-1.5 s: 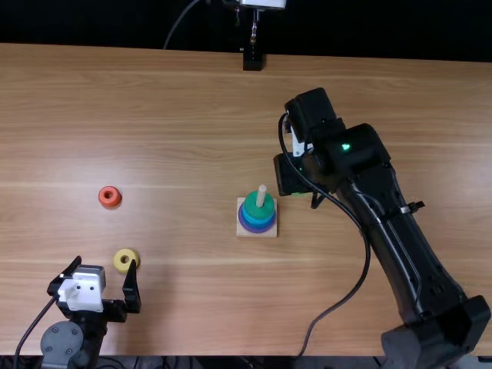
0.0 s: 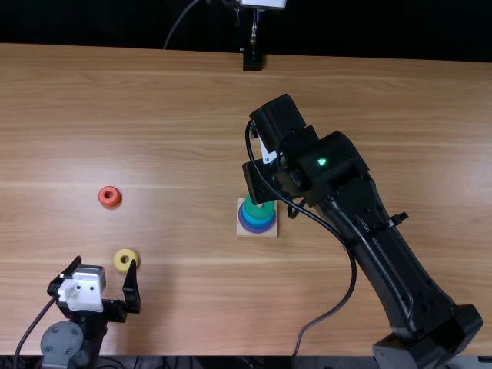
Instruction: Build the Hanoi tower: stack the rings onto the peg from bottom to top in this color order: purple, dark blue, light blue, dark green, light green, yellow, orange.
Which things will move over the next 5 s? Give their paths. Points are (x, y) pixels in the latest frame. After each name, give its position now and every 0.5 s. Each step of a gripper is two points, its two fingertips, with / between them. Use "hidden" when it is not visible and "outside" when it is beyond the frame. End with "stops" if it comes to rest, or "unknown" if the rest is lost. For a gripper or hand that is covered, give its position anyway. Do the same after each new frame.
robot's right gripper: (248, 182)/(277, 173) (244, 182)/(273, 174) (243, 184)/(271, 175) (243, 185)/(270, 176) (240, 189)/(275, 179) (233, 187)/(277, 175) (310, 98)/(366, 98) (396, 174)/(455, 179) (367, 242)/(424, 237) (360, 249)/(412, 247) (362, 253)/(413, 254)

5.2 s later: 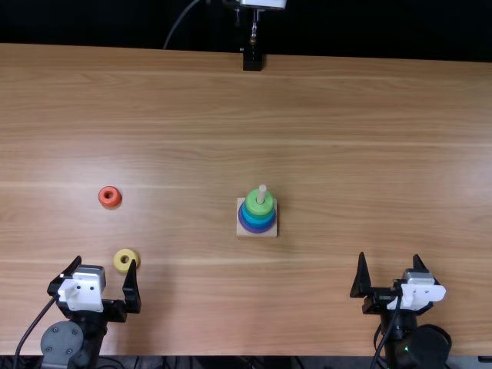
robot's left gripper: (84, 258)/(135, 262) (84, 258)/(135, 262) (84, 258)/(135, 262) (63, 246)/(120, 248) (83, 231)/(135, 233) (98, 260)/(144, 260) (100, 263)/(145, 270) (102, 260)/(146, 268) (106, 259)/(143, 265) (106, 250)/(131, 254) (124, 209)/(150, 217)

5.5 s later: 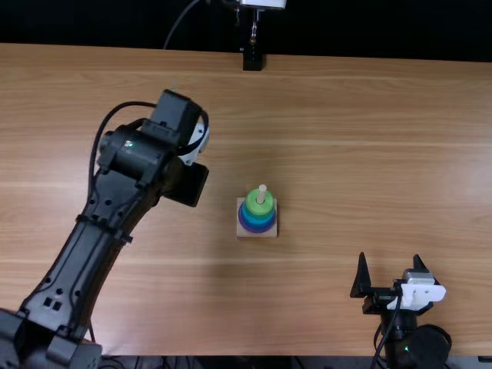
robot's left gripper: (169, 180)/(195, 189) (220, 166)/(246, 176) (242, 171)/(268, 181) (245, 174)/(271, 184) (249, 178)/(275, 188) (249, 188)/(274, 199) (248, 190)/(279, 203) (233, 170)/(276, 182) (147, 136)/(196, 134) (101, 176)/(147, 177) (91, 178)/(137, 181)

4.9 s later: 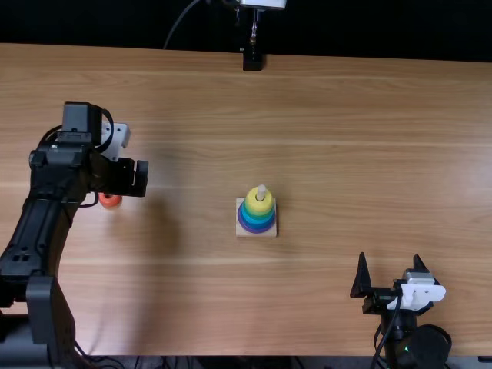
orange ring: (110, 197) (110, 197) hidden hidden hidden hidden (120, 189) hidden hidden hidden hidden
robot's left gripper: (99, 178)/(144, 180) (78, 179)/(124, 188) (82, 190)/(126, 199) (84, 194)/(127, 203) (90, 195)/(122, 202) (96, 193)/(116, 197) (108, 182)/(131, 186) (156, 172)/(180, 176) (203, 170)/(229, 174) (233, 178)/(257, 182) (246, 173)/(270, 178)

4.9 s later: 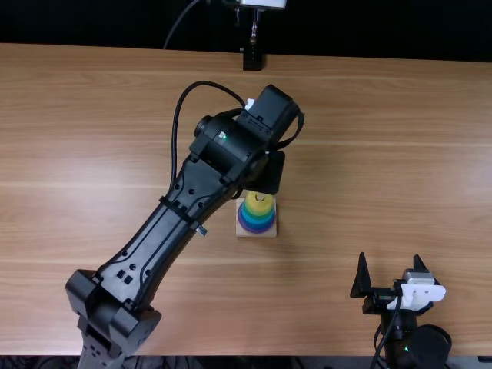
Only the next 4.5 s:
robot's left gripper: (245, 172)/(269, 177) (252, 178)/(276, 183) (251, 179)/(276, 184) (251, 183)/(275, 188) (257, 191)/(297, 197) (207, 121)/(254, 121) (94, 163)/(147, 160) (80, 230)/(133, 235) (85, 246)/(136, 252) (85, 253)/(136, 258)

